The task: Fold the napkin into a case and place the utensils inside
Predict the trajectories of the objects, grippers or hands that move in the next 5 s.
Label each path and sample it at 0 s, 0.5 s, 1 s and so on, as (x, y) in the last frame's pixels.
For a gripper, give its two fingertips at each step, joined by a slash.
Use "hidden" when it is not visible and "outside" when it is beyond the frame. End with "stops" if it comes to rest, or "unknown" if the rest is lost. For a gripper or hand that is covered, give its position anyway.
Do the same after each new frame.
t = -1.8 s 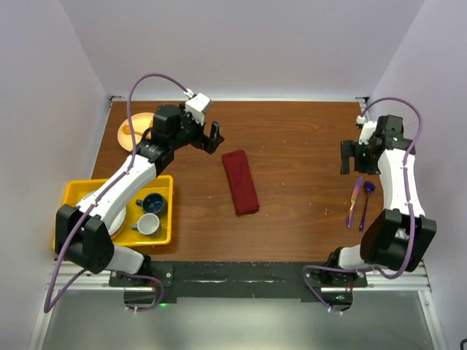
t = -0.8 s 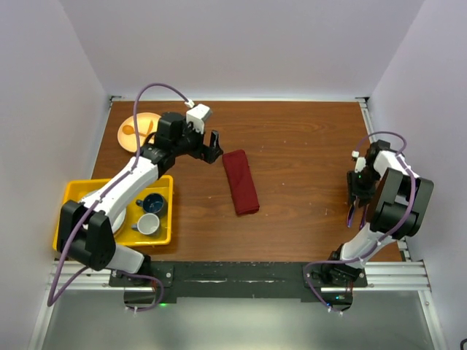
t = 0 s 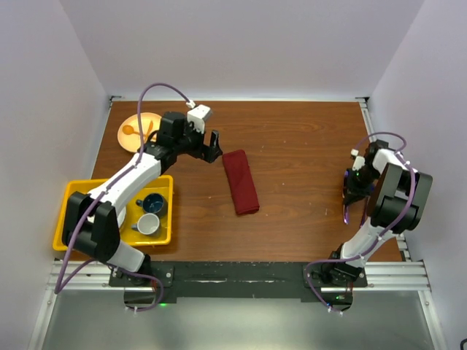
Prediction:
iridescent knife: (346, 197) (305, 166) (277, 163) (269, 163) (265, 167) (251, 175) (249, 174) (247, 167) (242, 165) (240, 167) (238, 169)
robot's left gripper: (202, 142)/(221, 152) (224, 133)/(236, 139) (253, 134)/(259, 137) (260, 139)/(263, 140) (261, 140)/(261, 140) (251, 148)/(251, 148) (247, 145)/(247, 145) (226, 123)/(233, 124) (225, 134)/(235, 135) (222, 133)/(234, 134) (232, 142)/(239, 143)
robot's right gripper: (346, 203)/(346, 203) (310, 175)/(310, 175) (277, 172)/(277, 172) (271, 172)/(271, 172) (261, 174)/(271, 168) (247, 163)/(253, 159) (244, 161)/(245, 161) (246, 152)/(246, 152) (239, 154)/(239, 154) (237, 155)/(237, 155) (235, 157)/(235, 157)

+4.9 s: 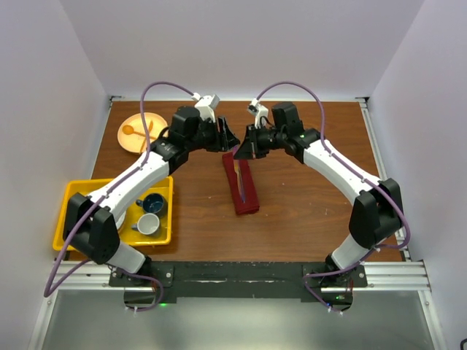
iridescent knife: (238, 170) (237, 165) (235, 161) (232, 154) (231, 154) (232, 160) (233, 169) (233, 174) (232, 176) stops
robot's left gripper: (229, 140)/(239, 141) (237, 142)/(238, 142) (232, 133)/(233, 133) (227, 133)/(228, 133) (226, 133)/(227, 133) (228, 138)/(229, 138) (230, 149)/(231, 149) (230, 154)/(231, 153) (227, 155)/(227, 155) (225, 156)/(226, 156) (223, 158)/(223, 158)
robot's right gripper: (235, 157)/(235, 157) (234, 156)/(235, 156) (252, 157)/(255, 155) (257, 187)/(258, 184) (255, 193)/(256, 190) (253, 205)/(254, 202) (252, 206)/(252, 204) (253, 207)/(253, 203) (251, 221)/(251, 219) (245, 225)/(244, 223) (242, 222)/(241, 221)

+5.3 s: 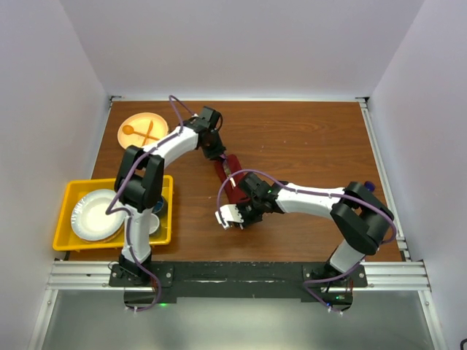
robot's left gripper: (223, 158)/(224, 158) (224, 163)/(225, 163) (222, 156)/(223, 156) (225, 161)/(225, 160) (224, 164)/(225, 163) (225, 167)/(226, 166) (226, 165)/(227, 165) (228, 166)/(229, 165) (226, 165)/(232, 164) (218, 158)/(237, 155) (184, 104)/(207, 99)
robot's right gripper: (241, 222)/(241, 221) (241, 221)/(241, 220) (241, 220)/(240, 220) (240, 220)/(240, 220) (240, 220)/(240, 220) (240, 221)/(240, 220) (245, 225)/(243, 223) (246, 226)/(245, 225) (245, 225)/(244, 224) (247, 226)/(246, 223) (267, 201)/(269, 183)

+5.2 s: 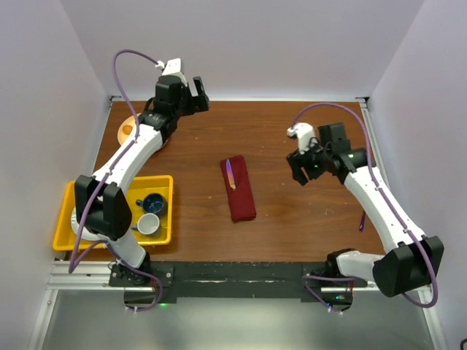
purple spoon: (366, 206) (366, 206) (366, 206) (363, 205) (348, 197) (322, 191) (297, 190) (271, 189) (259, 188) (262, 189) (265, 188)
robot's left gripper: (182, 102)/(206, 99) (182, 110)/(205, 105) (185, 109)/(208, 105) (189, 108)/(212, 104) (194, 105)/(216, 105) (202, 123)/(217, 132) (239, 141)/(238, 162) (247, 162)/(246, 165) (245, 161)/(245, 165) (250, 161)/(248, 173) (249, 170)/(249, 170)
robot's right gripper: (294, 177)/(308, 166) (347, 190)/(364, 192) (353, 194)/(369, 197) (354, 197)/(367, 199) (353, 192)/(353, 192) (300, 162)/(300, 162) (264, 180)/(264, 180) (255, 187)/(255, 187) stops

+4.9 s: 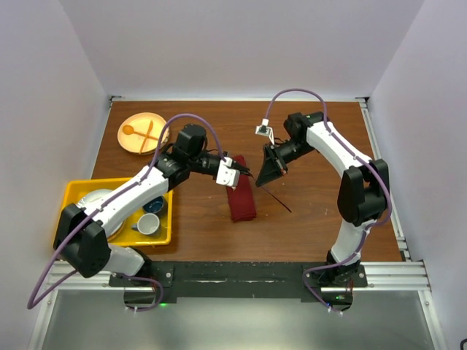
purple spoon: (265, 189) (264, 187) (265, 183) (259, 169) (252, 154) (247, 151) (247, 150) (239, 148) (232, 149) (230, 153) (231, 156)
robot's left gripper: (249, 170)/(249, 170) (250, 167)/(250, 167) (250, 166)/(250, 166) (228, 127)/(231, 137) (226, 114)/(229, 118) (235, 118)/(237, 121) (239, 119)/(239, 119) (228, 112)/(228, 112) (223, 123)/(223, 123) (222, 127)/(222, 127) (223, 131)/(223, 131)
robot's right gripper: (256, 184)/(255, 184) (260, 179)/(261, 174) (259, 187)/(261, 181) (254, 177)/(254, 177) (241, 156)/(241, 156) (237, 154)/(237, 154) (236, 153)/(237, 154) (254, 153)/(261, 152) (257, 206)/(257, 196) (250, 223)/(248, 215) (249, 223)/(248, 220)

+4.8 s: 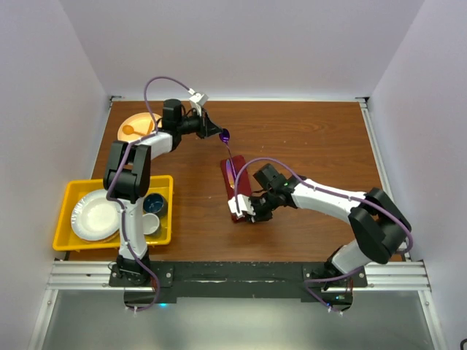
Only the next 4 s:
purple spoon: (231, 155) (231, 157) (233, 161) (236, 170) (236, 175) stops
robot's left gripper: (222, 129)/(222, 129) (223, 133)/(223, 133) (227, 137)/(227, 137) (232, 146)/(232, 146) (233, 152)/(233, 152) (235, 153)/(236, 153) (231, 145)/(237, 150) (207, 111)/(222, 123) (182, 127)/(200, 138)
robot's right gripper: (248, 223)/(247, 219) (248, 223)/(247, 221) (244, 221)/(243, 219) (242, 219)/(242, 218) (242, 218)/(241, 217) (242, 219)/(241, 217) (243, 222)/(241, 218) (250, 223)/(246, 212) (275, 169)/(294, 153)

